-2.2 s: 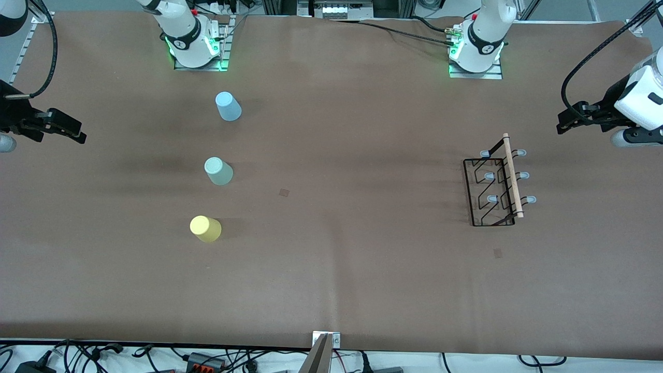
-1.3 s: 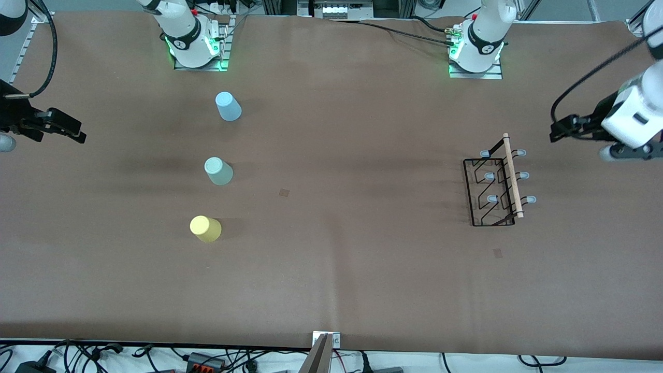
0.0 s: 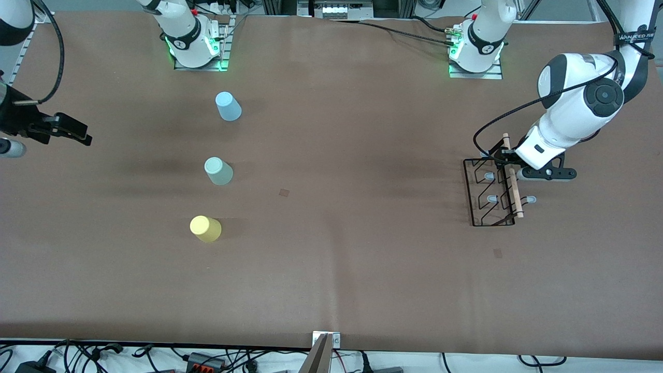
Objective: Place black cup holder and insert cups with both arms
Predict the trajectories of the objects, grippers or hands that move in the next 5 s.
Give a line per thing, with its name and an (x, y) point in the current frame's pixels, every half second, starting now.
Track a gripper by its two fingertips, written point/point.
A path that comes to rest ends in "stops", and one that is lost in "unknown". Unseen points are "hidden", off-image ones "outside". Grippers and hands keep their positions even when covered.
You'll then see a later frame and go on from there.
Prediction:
black wire cup holder with wooden handle: (497, 185) (475, 185) (453, 184) (429, 183) (357, 169) (330, 169) stops
mint green cup: (219, 171) (219, 171) (219, 171) (219, 171) (219, 171) (219, 171) (219, 171) (228, 170) (237, 168) (273, 151) (300, 139)
robot's left gripper: (498, 166)/(521, 167) (501, 167)/(512, 168) (499, 169)/(504, 168) (434, 158)/(440, 158) (354, 143)/(360, 143) (324, 149)/(329, 150) (321, 151)/(326, 151) (329, 158)/(355, 156) (386, 176)/(419, 170) (445, 167)/(482, 159) (488, 159)/(527, 157)
robot's right gripper: (50, 141)/(89, 143) (84, 155)/(121, 154) (137, 177)/(169, 176) (177, 177)/(206, 177) (193, 169)/(220, 171) (199, 167)/(225, 170) (201, 166)/(227, 170) (206, 168)/(224, 170) (210, 167)/(230, 168) (263, 142)/(284, 143) (286, 128)/(308, 129)

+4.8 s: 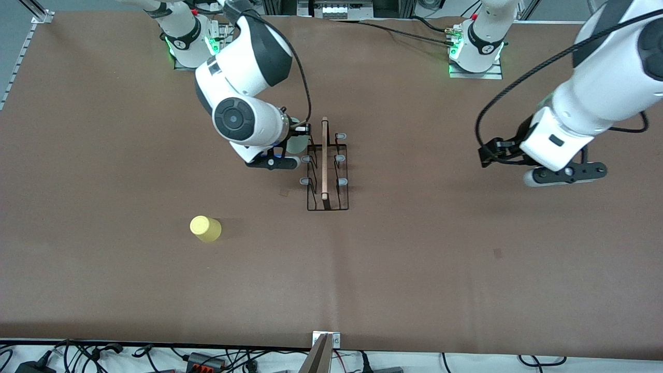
yellow cup: (205, 228) (205, 228) (205, 228) (205, 228) (205, 228) (205, 228) (205, 228) (207, 226) (208, 225) (234, 215) (271, 202)
robot's left gripper: (482, 163)/(521, 159) (490, 153)/(531, 156) (523, 153)/(565, 160) (548, 152)/(589, 157) (544, 138)/(584, 142) (543, 138)/(581, 141) (547, 141)/(584, 144) (546, 142)/(584, 144) (546, 143)/(584, 143) (550, 146)/(588, 144) (554, 148)/(591, 145)
robot's right gripper: (280, 131)/(302, 132) (288, 129)/(309, 130) (292, 131)/(313, 132) (296, 134)/(316, 135) (283, 143)/(313, 149) (208, 202)/(235, 216) (183, 228)/(211, 235) (185, 229)/(213, 232) (193, 228)/(212, 229) (219, 224)/(241, 222) (274, 199)/(296, 197)

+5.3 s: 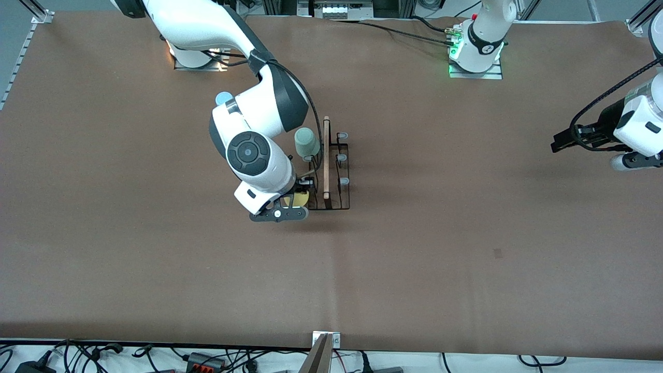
yellow cup: (296, 193) (295, 192) (305, 185) stops
robot's right gripper: (281, 192)/(303, 191) (278, 190)/(301, 190) (289, 183)/(311, 182) (291, 183)/(312, 182) (295, 185)/(317, 184) (260, 193)/(294, 193) (174, 201)/(213, 203) (128, 206)/(168, 210) (81, 208)/(117, 213) (36, 182)/(75, 182) (38, 171)/(78, 170)

